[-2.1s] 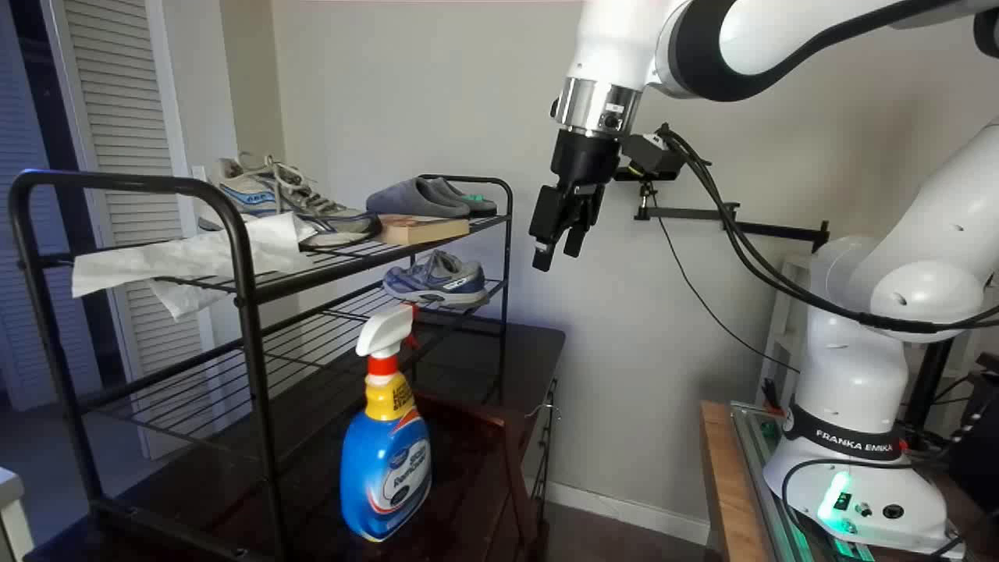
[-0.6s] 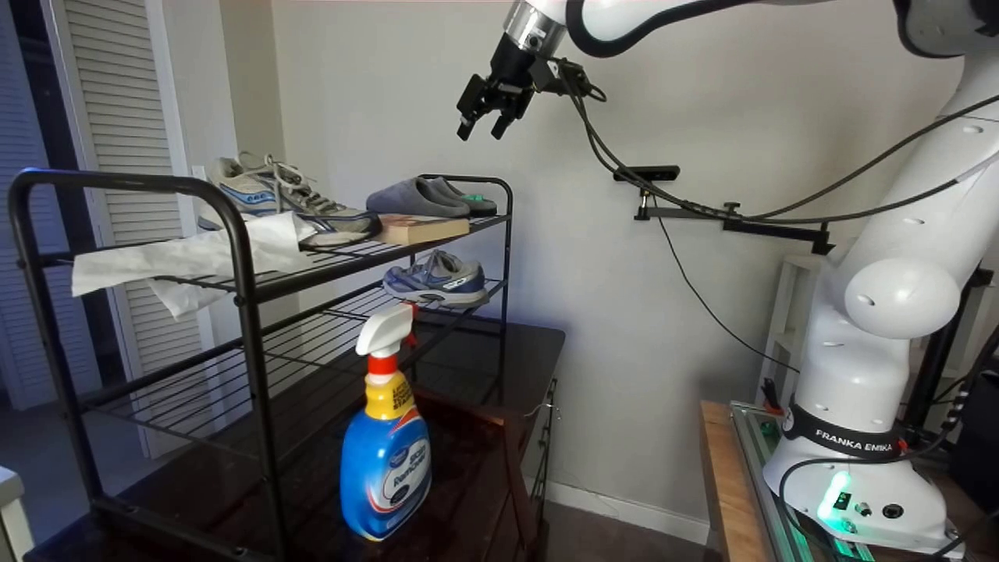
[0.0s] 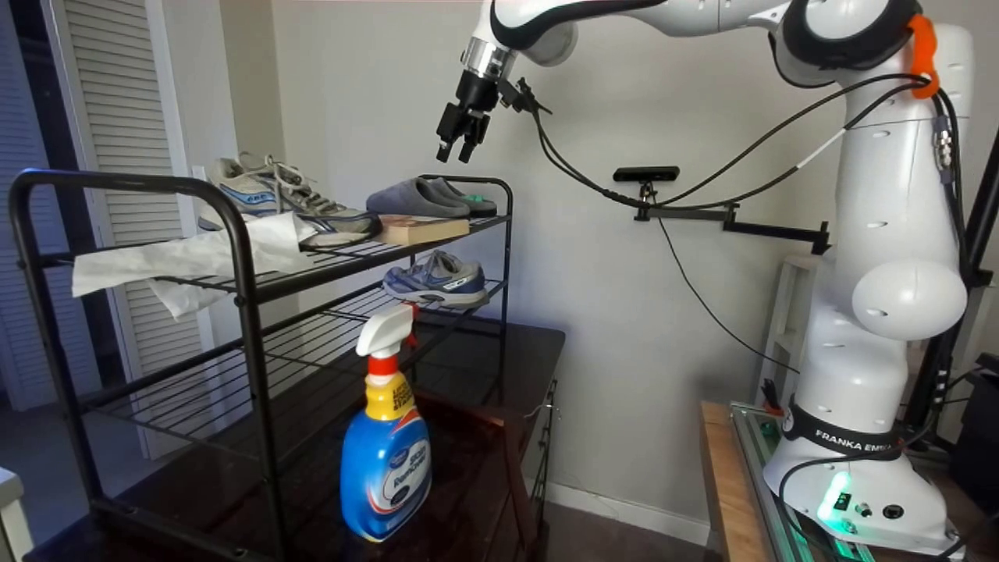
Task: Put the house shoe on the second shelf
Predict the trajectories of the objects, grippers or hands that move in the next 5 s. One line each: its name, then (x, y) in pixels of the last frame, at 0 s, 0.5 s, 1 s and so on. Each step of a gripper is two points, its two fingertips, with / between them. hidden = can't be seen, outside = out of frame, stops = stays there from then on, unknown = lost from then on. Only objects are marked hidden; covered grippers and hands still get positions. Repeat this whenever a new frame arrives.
grey house slipper: (415, 200) (415, 200) (415, 200) (414, 200) (411, 200) (406, 200) (399, 199) (393, 196) (398, 186) (443, 159) (522, 165)
gripper: (464, 160)/(443, 160) (458, 173)/(437, 172) (448, 187)/(427, 185) (440, 190)/(417, 188) (440, 192)/(417, 191) (439, 195)/(416, 193) (416, 196)/(397, 194) (406, 196)/(401, 195) (405, 180)/(403, 180) (445, 149)/(443, 149) (521, 154)/(520, 154)

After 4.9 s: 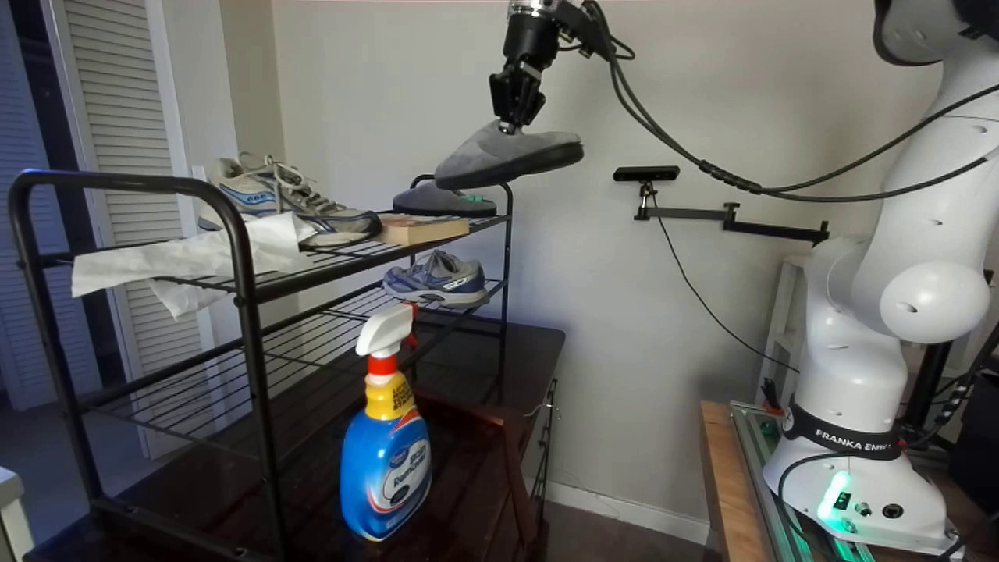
grey house slipper: (507, 158) (620, 209) (556, 231) (522, 272) (491, 293) (465, 286) (460, 287) (454, 289) (444, 294) (435, 297) (434, 298)
gripper: (506, 150)/(504, 149) (611, 198)/(610, 198) (549, 219)/(548, 219) (522, 254)/(521, 255) (492, 278)/(491, 278) (471, 266)/(469, 266) (467, 270)/(466, 270) (460, 272)/(459, 272) (451, 284)/(450, 284) (442, 284)/(441, 284) (442, 285)/(440, 285)

